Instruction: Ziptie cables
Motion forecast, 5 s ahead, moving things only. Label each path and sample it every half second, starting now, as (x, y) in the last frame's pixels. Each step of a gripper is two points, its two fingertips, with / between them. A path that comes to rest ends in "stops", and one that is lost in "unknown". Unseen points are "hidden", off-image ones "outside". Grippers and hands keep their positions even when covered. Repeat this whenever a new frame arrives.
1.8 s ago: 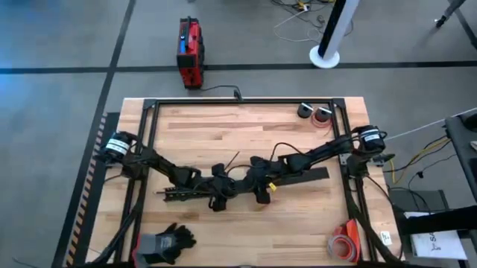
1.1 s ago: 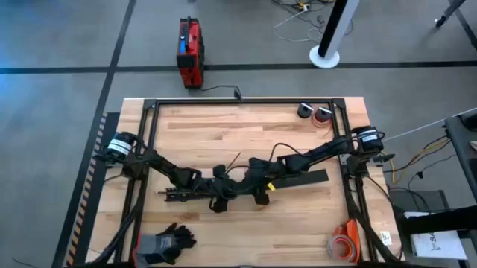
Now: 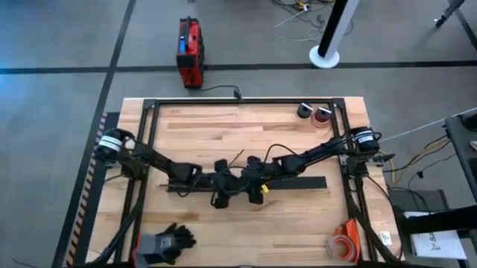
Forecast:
black zip tie: (230, 164) (225, 166) (221, 167) (222, 168) (223, 168) (226, 168) (228, 168) (232, 168) (238, 167) stops
left gripper: (231, 184)/(230, 179) (224, 186)/(224, 182) (222, 187)/(222, 183) (223, 188)/(223, 184) (225, 189)/(225, 185) (227, 189)/(227, 185) (229, 189)/(229, 185) (229, 188)/(229, 184) (227, 190)/(226, 184) (223, 198)/(223, 187) (219, 201)/(219, 189)

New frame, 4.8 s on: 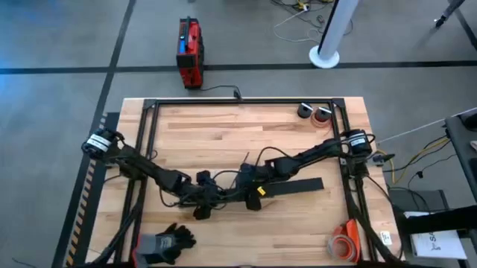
black zip tie: (239, 170) (239, 170) (244, 171) (243, 172) (245, 170) (247, 170) (247, 170) (250, 170) stops
left gripper: (220, 200)/(220, 188) (219, 201)/(219, 189) (220, 202)/(220, 190) (220, 202)/(220, 190) (221, 202)/(220, 190) (223, 202)/(222, 190) (225, 201)/(224, 189) (226, 201)/(225, 189) (227, 199)/(226, 187) stops

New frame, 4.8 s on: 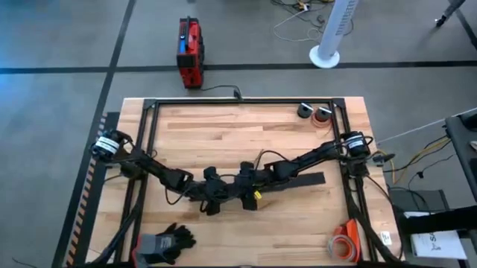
black zip tie: (254, 166) (251, 165) (250, 164) (251, 163) (251, 163) (252, 164) (255, 165) (257, 164) (258, 164) (263, 163) (267, 163)

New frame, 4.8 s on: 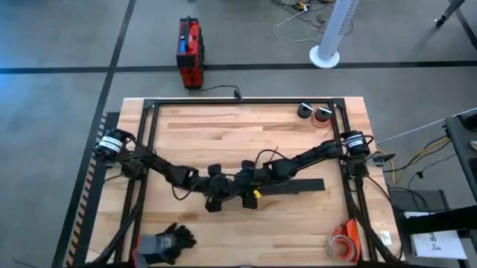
left gripper: (233, 192)/(233, 182) (230, 193)/(229, 183) (226, 193)/(226, 184) (228, 193)/(227, 184) (230, 190)/(230, 183) (231, 191)/(230, 183) (231, 192)/(230, 184) (224, 190)/(223, 183) (219, 190)/(218, 183) (222, 192)/(221, 185) (226, 192)/(225, 184)

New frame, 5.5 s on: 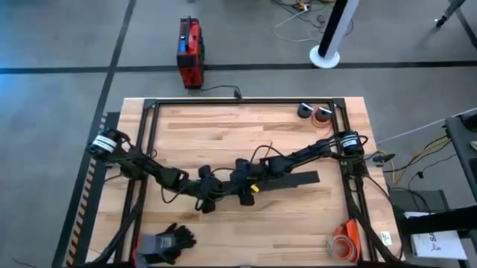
long black cable organizer: (253, 184) (253, 185) (254, 185) (254, 185) (254, 184) (253, 182) (243, 185) stops
left gripper: (227, 191)/(226, 184) (227, 191)/(227, 184) (227, 191)/(227, 184) (229, 191)/(228, 183) (230, 188)/(230, 182) (232, 185)/(232, 181) (223, 187)/(223, 183) (222, 185)/(222, 182) (219, 186)/(219, 182) (217, 188)/(217, 183) (215, 188)/(215, 184)

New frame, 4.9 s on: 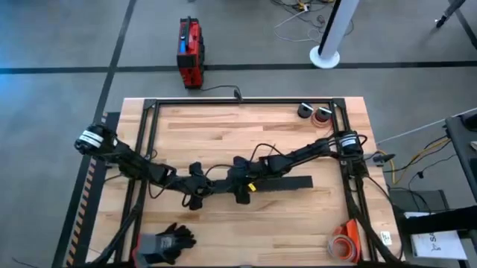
long black cable organizer: (246, 185) (247, 185) (242, 186) (241, 186) (241, 187) (240, 186) (238, 186) stops
right gripper: (227, 189)/(224, 180) (226, 190)/(224, 181) (221, 191)/(219, 182) (218, 191)/(215, 182) (219, 191)/(217, 182) (219, 191)/(217, 182) (217, 191)/(215, 182) stops

